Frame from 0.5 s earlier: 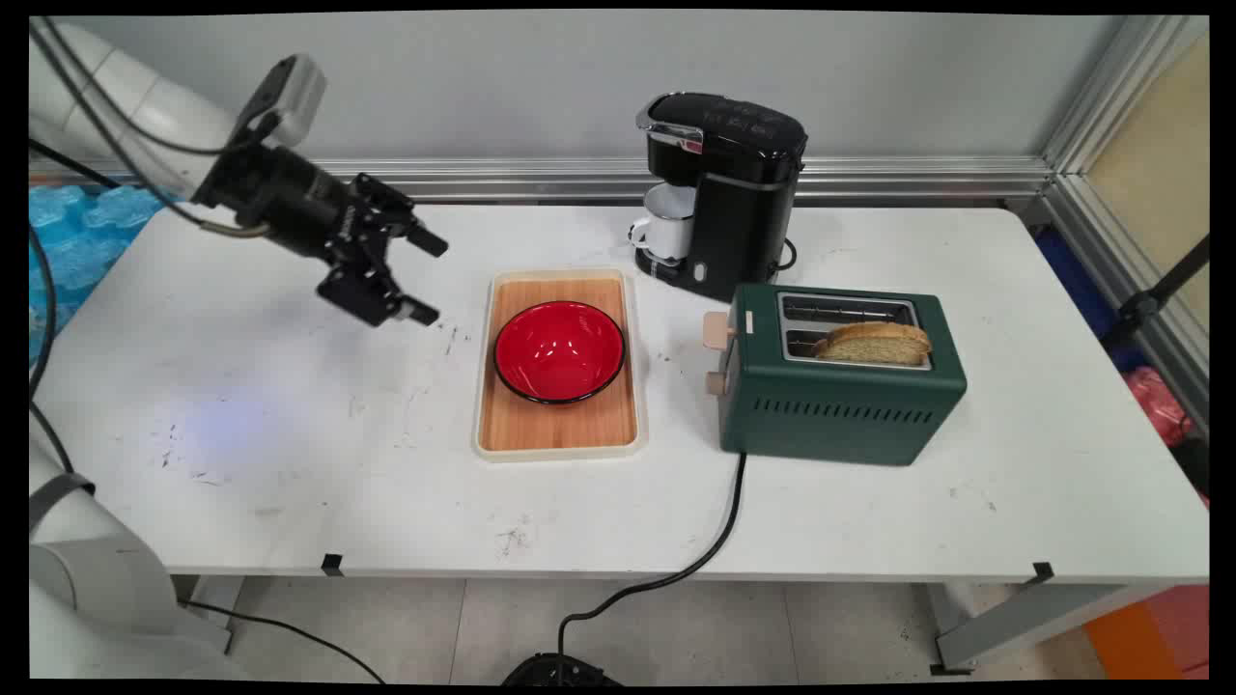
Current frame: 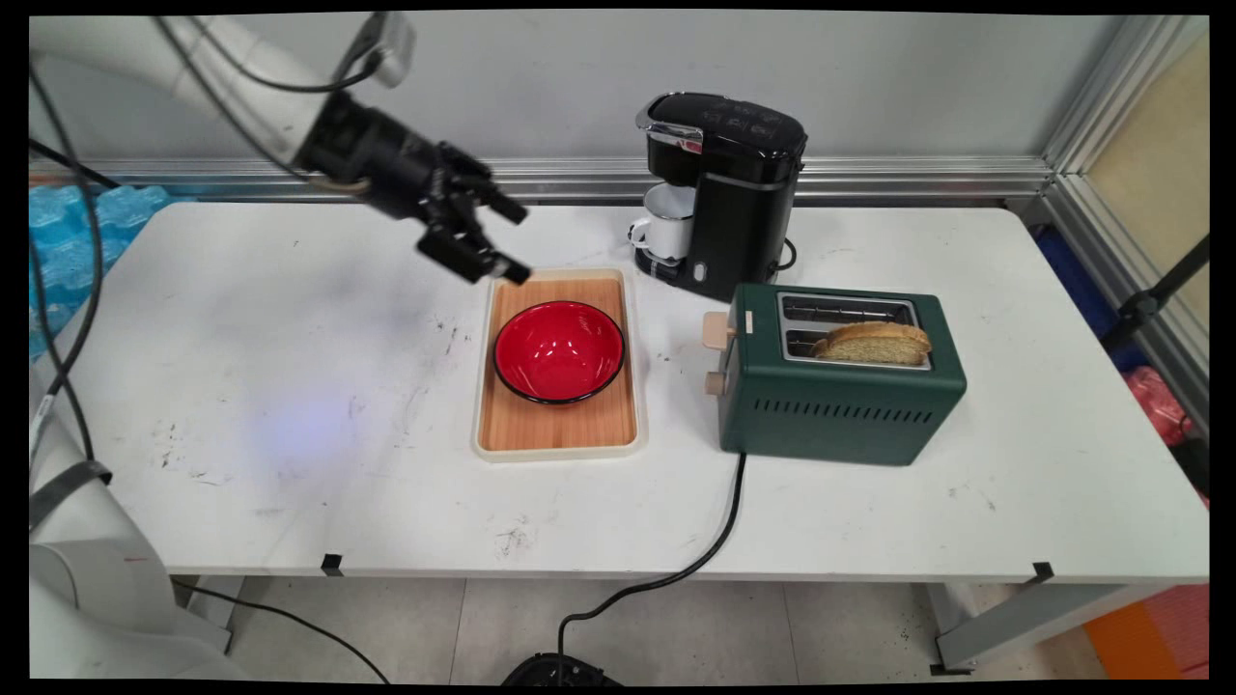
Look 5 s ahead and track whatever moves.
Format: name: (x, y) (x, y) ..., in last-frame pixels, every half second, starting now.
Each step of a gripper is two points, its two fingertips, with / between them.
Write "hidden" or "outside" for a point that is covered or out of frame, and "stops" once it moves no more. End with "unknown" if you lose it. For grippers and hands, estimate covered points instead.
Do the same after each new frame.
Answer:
black robot gripper: (525, 276)/(521, 216) (608, 274)/(605, 237) (690, 272)/(688, 258) (700, 287)/(700, 276) (699, 305)/(701, 293) (700, 311)/(702, 301) (701, 315)/(703, 307) (704, 322)/(706, 313) (715, 317)/(717, 309) (718, 325)/(720, 318) (717, 340)/(717, 332)

